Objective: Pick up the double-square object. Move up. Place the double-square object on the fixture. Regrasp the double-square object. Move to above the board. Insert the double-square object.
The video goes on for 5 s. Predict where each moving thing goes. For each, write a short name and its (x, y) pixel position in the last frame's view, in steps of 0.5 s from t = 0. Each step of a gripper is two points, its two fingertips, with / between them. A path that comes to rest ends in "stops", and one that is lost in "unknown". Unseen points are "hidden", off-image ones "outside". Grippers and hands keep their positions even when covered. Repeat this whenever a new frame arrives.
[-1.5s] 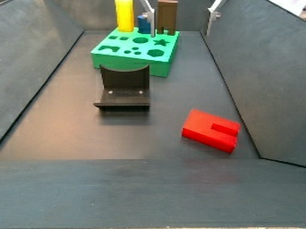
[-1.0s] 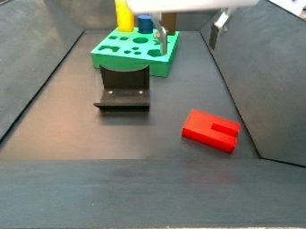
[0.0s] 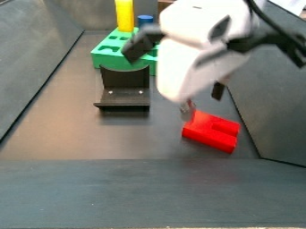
red double-square block: (211, 131) (211, 131) (210, 132) (210, 132) (210, 130) (212, 120) (216, 105) (220, 89) (209, 72) (199, 54) (188, 36)
gripper: (189, 119)/(214, 100) (192, 134)/(211, 114) (196, 137)/(207, 124) (197, 135)/(204, 126) (197, 133)/(205, 124) (199, 124)/(207, 114) (201, 112)/(210, 102) (205, 93)/(214, 84) (213, 69)/(222, 61) (196, 48)/(210, 43) (167, 38)/(187, 37)

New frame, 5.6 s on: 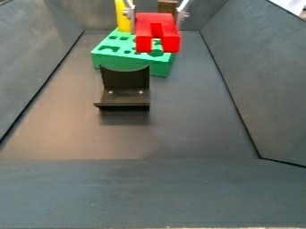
red double-square block: (157, 32) (137, 25) (125, 24) (123, 27) (123, 48) (123, 69) (123, 82) stops
gripper: (144, 33)/(165, 34) (127, 24)/(146, 26) (114, 22)/(132, 23) (113, 20)/(132, 21) (115, 44)/(132, 44) (116, 73)/(131, 73) (116, 78)/(131, 78) (104, 70)/(138, 70) (98, 45)/(136, 45) (97, 14)/(137, 13) (100, 6)/(140, 4)

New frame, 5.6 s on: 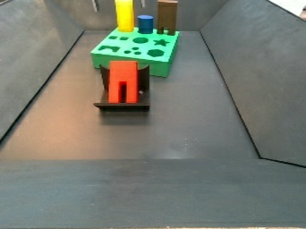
red double-square block: (123, 82) (123, 82) (123, 82) (123, 82) (123, 82) (123, 82) (123, 82) (123, 82) (125, 79) (125, 61) (124, 37)
gripper: (100, 10)/(140, 6) (100, 9)/(141, 7) (100, 8)/(143, 6) (100, 6)/(143, 4) (102, 17)/(144, 13) (107, 48)/(145, 44) (109, 70)/(144, 67) (109, 74)/(143, 72) (118, 72)/(134, 71) (117, 50)/(134, 49) (115, 23)/(133, 22)

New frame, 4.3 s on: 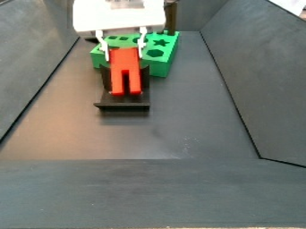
red double-square block: (125, 71) (124, 46) (123, 24) (123, 4) hidden hidden hidden hidden hidden hidden hidden
gripper: (118, 61)/(134, 59) (116, 35)/(133, 33) (113, 3)/(132, 2) outside outside outside outside outside outside outside outside

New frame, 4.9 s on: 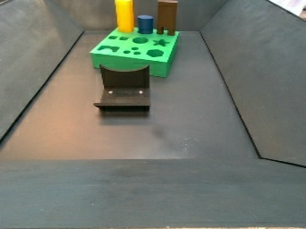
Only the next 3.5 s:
red double-square block: hidden hidden (127, 0) (122, 4) (117, 9) (115, 17) (115, 21) (114, 22)
gripper: outside outside outside outside (110, 3)/(122, 4) (109, 11)/(121, 12) (108, 14)/(120, 15) (105, 15)/(117, 16)

